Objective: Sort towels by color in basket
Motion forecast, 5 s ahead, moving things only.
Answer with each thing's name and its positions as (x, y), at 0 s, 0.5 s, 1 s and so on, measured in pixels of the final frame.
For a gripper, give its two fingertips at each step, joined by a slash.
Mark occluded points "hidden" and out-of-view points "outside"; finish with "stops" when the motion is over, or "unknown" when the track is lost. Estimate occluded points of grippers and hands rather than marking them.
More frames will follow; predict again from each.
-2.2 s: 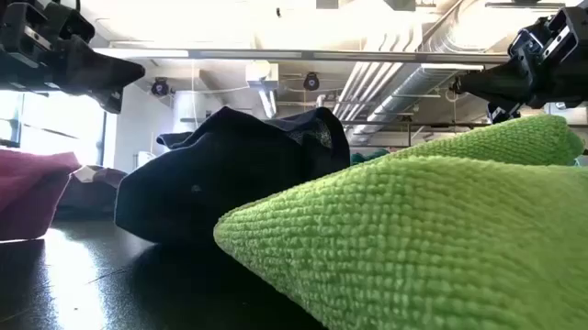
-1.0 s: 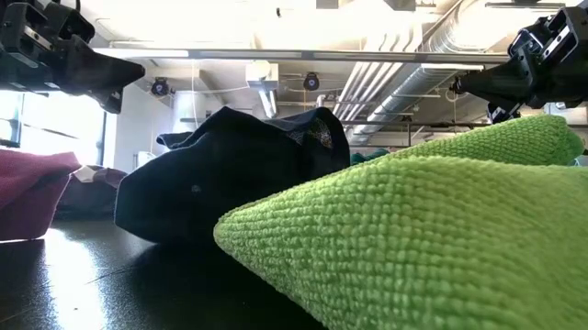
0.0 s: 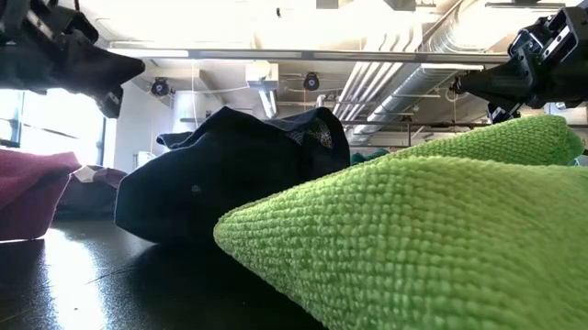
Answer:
left gripper: (144, 68)/(143, 65) (115, 14)/(112, 12) (191, 30)/(188, 22) (259, 107)/(253, 101) (249, 175)/(244, 167) (241, 182)/(237, 177) (263, 130)/(259, 124) (256, 120)/(252, 113) (218, 166)/(215, 160) (217, 168)/(213, 162) (219, 158)/(215, 152)

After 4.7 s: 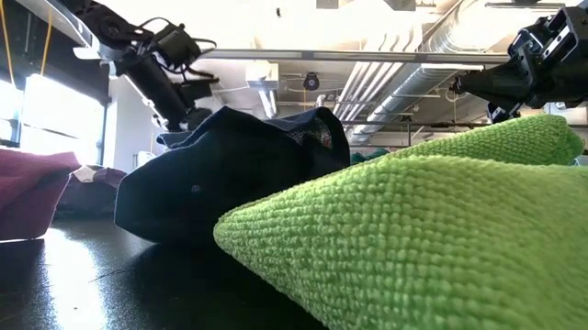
left gripper: (219, 163)/(215, 158) (219, 155)/(215, 149) (209, 167)/(206, 162) (207, 163)/(204, 157) (223, 112)/(223, 103) (232, 64)/(230, 52) (218, 30)/(207, 12) (228, 33)/(219, 16) (231, 34)/(222, 18) (231, 42)/(222, 28) (231, 43)/(222, 29)
right gripper: (458, 86)/(459, 79) (458, 86)/(459, 79) (458, 86)/(459, 79) (458, 86)/(459, 79) (458, 86)/(459, 79) (458, 86)/(459, 79) (458, 86)/(459, 79) (457, 74)/(458, 67) (450, 29)/(452, 24) (424, 78)/(422, 72) (477, 145)/(467, 140)

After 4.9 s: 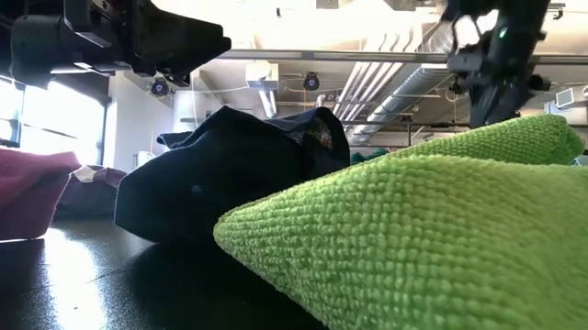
right gripper: (480, 139)/(469, 134) (468, 166)/(459, 162) (455, 180)/(448, 178) (431, 143)/(426, 140) (414, 143)/(406, 143) (396, 142)/(387, 146) (386, 145)/(375, 148) (381, 149)/(369, 150) (396, 94)/(389, 89) (474, 51)/(469, 45) outside

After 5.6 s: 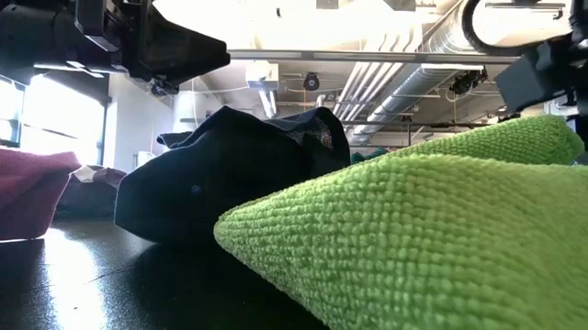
dark teal towel: (379, 181) (381, 173) (365, 179) (360, 181) stops
white towel: hidden (514, 147) (406, 78) (388, 121) hidden hidden hidden hidden hidden hidden hidden
right gripper: outside (554, 151)/(547, 148) (433, 59)/(428, 55) (401, 101)/(396, 100) (399, 133)/(396, 132) (383, 145)/(378, 143) (371, 158)/(364, 155) (367, 166)/(362, 163) (368, 151)/(362, 148) (370, 177)/(365, 173) (373, 172)/(367, 168)

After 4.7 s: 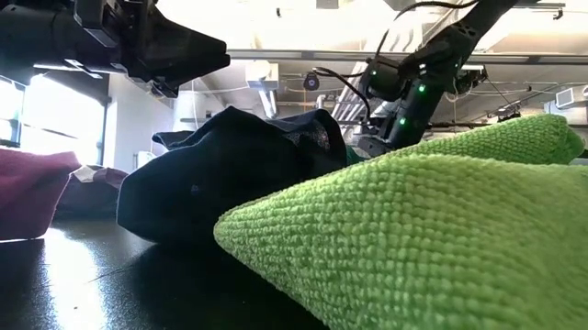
navy blue towel: (234, 177) (234, 177) (234, 177) (234, 177) (234, 177) (221, 178) (210, 179) stops
dark teal towel: (360, 181) (360, 181) (360, 181) (360, 181) (360, 181) (335, 153) (309, 125) (288, 104) (290, 109) (292, 114) (264, 113)
left gripper: (230, 60)/(226, 45) (230, 60)/(226, 45) (229, 32)/(222, 15) (248, 27)/(243, 11) (267, 23)/(265, 6) (267, 30)/(273, 9) (271, 43)/(282, 17) (287, 76)/(291, 37) (274, 81)/(279, 40) (268, 88)/(266, 76) (251, 96)/(251, 87)
right gripper: (371, 187)/(366, 183) (374, 162)/(368, 158) (383, 131)/(377, 127) (383, 154)/(373, 147) (382, 176)/(369, 167) (329, 133)/(321, 125) (284, 92)/(281, 84) (276, 59)/(275, 52) (279, 49)/(279, 40) (280, 56)/(279, 46) (321, 47)/(320, 33)

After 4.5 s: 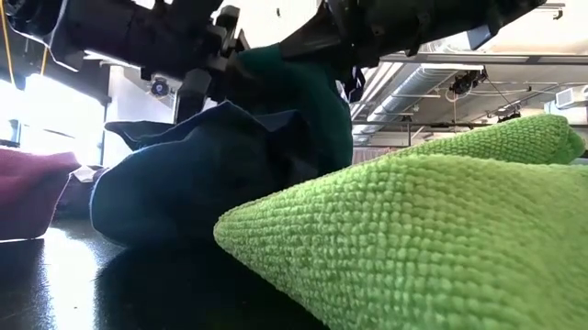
dark teal towel: (292, 114) (264, 113) (235, 112) hidden hidden hidden hidden (198, 133) (183, 139) stops
left gripper: (268, 88)/(266, 76) (251, 96)/(251, 87) (233, 104)/(236, 97) (230, 126)/(234, 119) (231, 151)/(235, 144) (225, 146)/(229, 140) (217, 134)/(221, 129) (201, 115)/(206, 112) (166, 134)/(172, 132) (162, 122)/(167, 120) (167, 118)/(171, 116)
right gripper: (280, 56)/(279, 46) (321, 47)/(320, 33) (362, 38)/(360, 20) (370, 36)/(368, 19) (369, 37)/(367, 20) stops

